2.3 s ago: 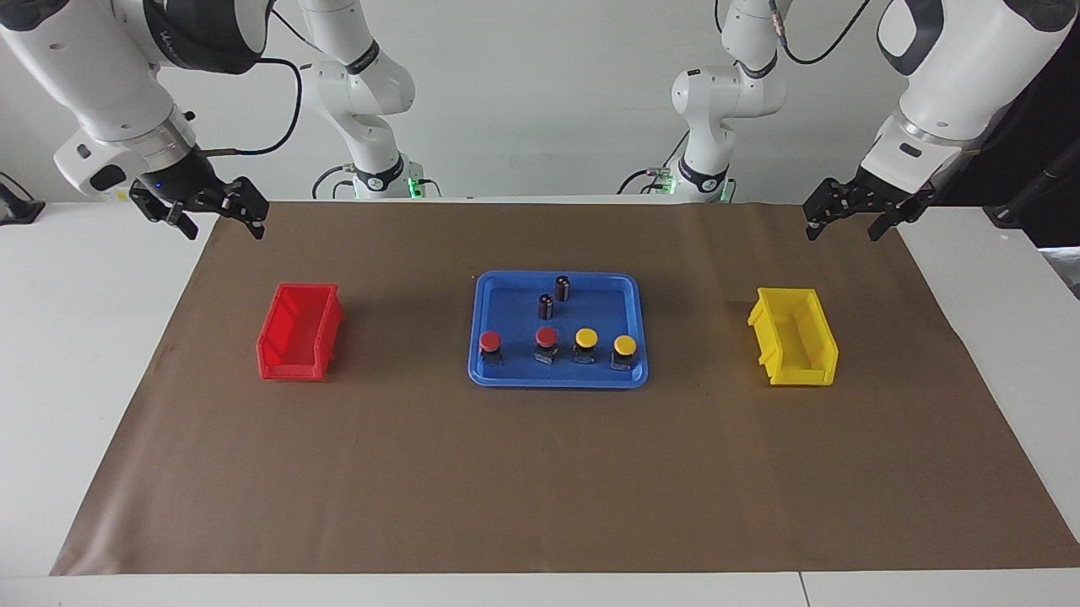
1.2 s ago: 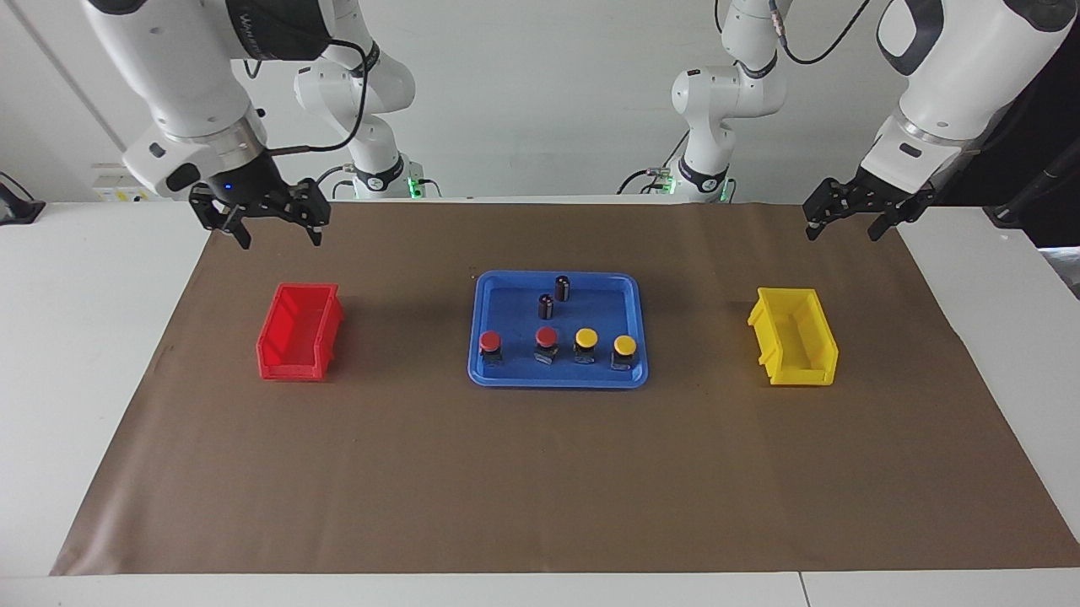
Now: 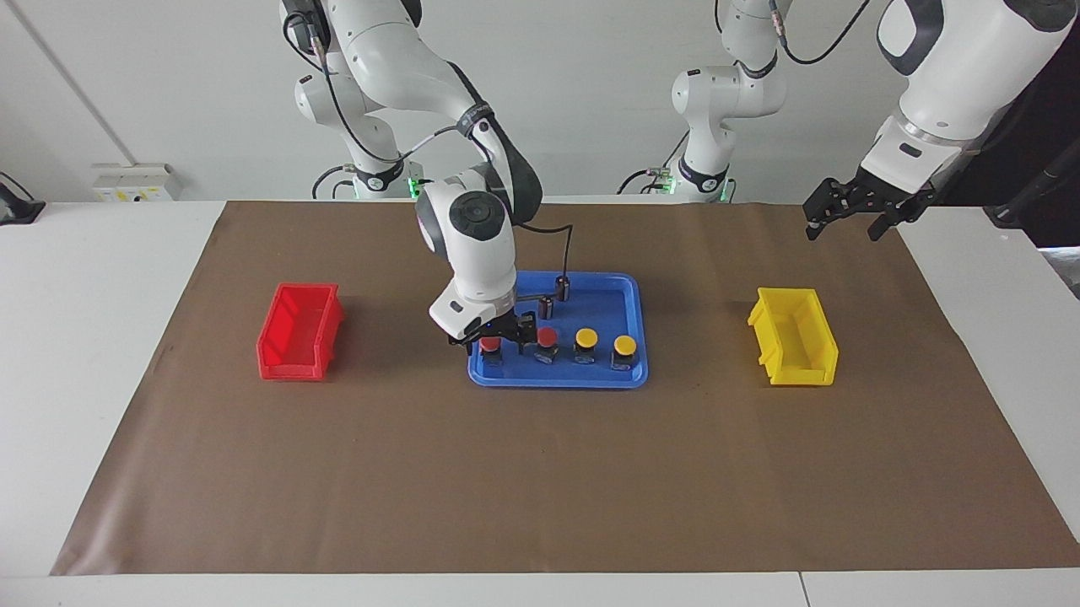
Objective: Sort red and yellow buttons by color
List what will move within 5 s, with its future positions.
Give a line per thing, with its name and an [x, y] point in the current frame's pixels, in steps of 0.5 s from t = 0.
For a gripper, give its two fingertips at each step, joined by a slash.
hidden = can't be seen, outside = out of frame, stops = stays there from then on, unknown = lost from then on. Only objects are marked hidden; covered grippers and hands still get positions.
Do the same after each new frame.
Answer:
red push button: [489, 346] [489, 346] [484, 339] [407, 323] [297, 304] [299, 307] [304, 310] stops
yellow push button: [623, 352] [623, 352] [623, 352] [623, 352] [623, 352] [623, 352] [623, 352] [623, 352] [625, 349] [664, 329] [775, 314]
robot's left gripper: [814, 235]/[872, 235] [814, 235]/[872, 235] [814, 235]/[872, 235] [814, 235]/[872, 235] [806, 234]/[863, 235] [679, 285]/[730, 284] [616, 340]/[655, 338] [611, 345]/[647, 343] [613, 350]/[633, 349] [630, 322]/[652, 320] [795, 312]/[818, 313]
robot's right gripper: [471, 353]/[518, 352] [470, 347]/[508, 345] [475, 344]/[496, 343] [352, 303]/[376, 299] [281, 300]/[303, 295] [288, 308]/[309, 303] [292, 311]/[312, 306] [265, 305]/[316, 292] [333, 296]/[389, 288] [407, 302]/[464, 296] [532, 351]/[582, 349]

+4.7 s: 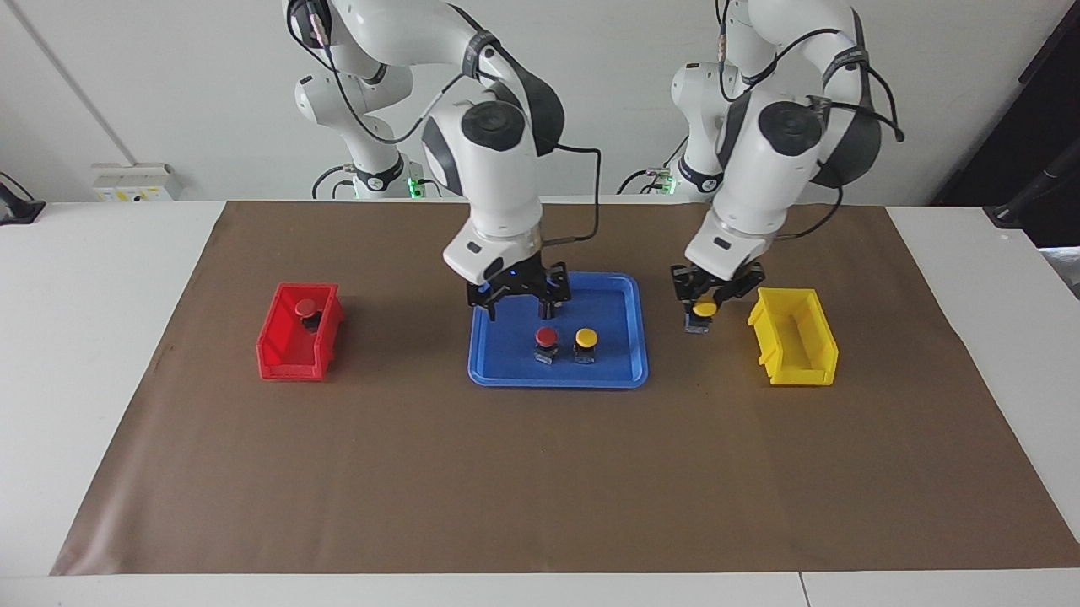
red push button: [545, 344] [545, 344] [545, 344] [545, 344] [511, 334] [296, 321] [287, 332] [293, 343] stops
yellow push button: [700, 315] [814, 314] [801, 307] [790, 313] stops
yellow push button: [586, 344] [586, 344] [586, 344] [586, 344] [586, 344] [586, 344] [586, 344] [586, 344] [586, 344] [587, 345] [625, 345]
robot's left gripper: [673, 310]/[695, 309] [820, 309]/[842, 310] [794, 300]/[814, 301] [783, 308]/[803, 308] [777, 309]/[805, 309] [801, 284]/[852, 285] [694, 304]/[748, 305] [569, 342]/[617, 341] [572, 345]/[616, 343] [574, 343]/[605, 341] [590, 346]/[610, 344]
robot's right gripper: [478, 312]/[533, 309] [528, 352]/[577, 351] [524, 344]/[563, 343] [530, 345]/[562, 344] [499, 336]/[521, 335] [267, 317]/[291, 311] [274, 336]/[297, 328] [277, 345]/[299, 338] [278, 348]/[309, 338] [227, 305]/[284, 288] [176, 241]/[240, 233]

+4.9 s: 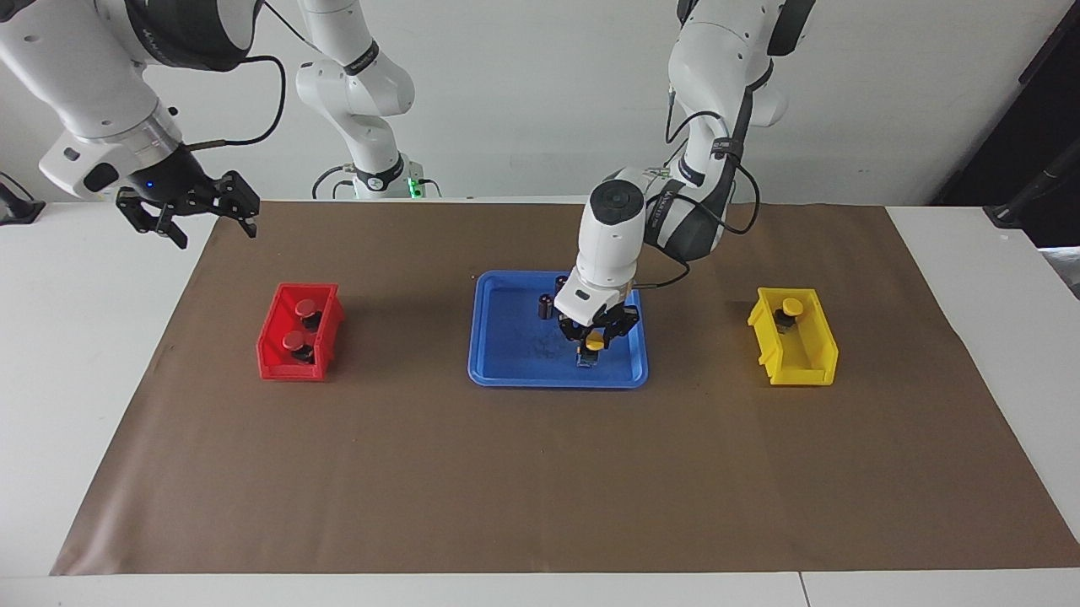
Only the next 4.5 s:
yellow push button: [591, 349] [727, 335] [805, 328] [811, 333] [803, 343] stops
robot's left gripper: [583, 348]/[603, 346] [711, 323]/[734, 321] [815, 322]/[838, 319] [811, 327]/[832, 325] [798, 341]/[817, 339] [794, 349]/[816, 347] [805, 346]/[833, 343] [815, 316]/[867, 312] [825, 267]/[882, 268] [831, 255]/[890, 257]

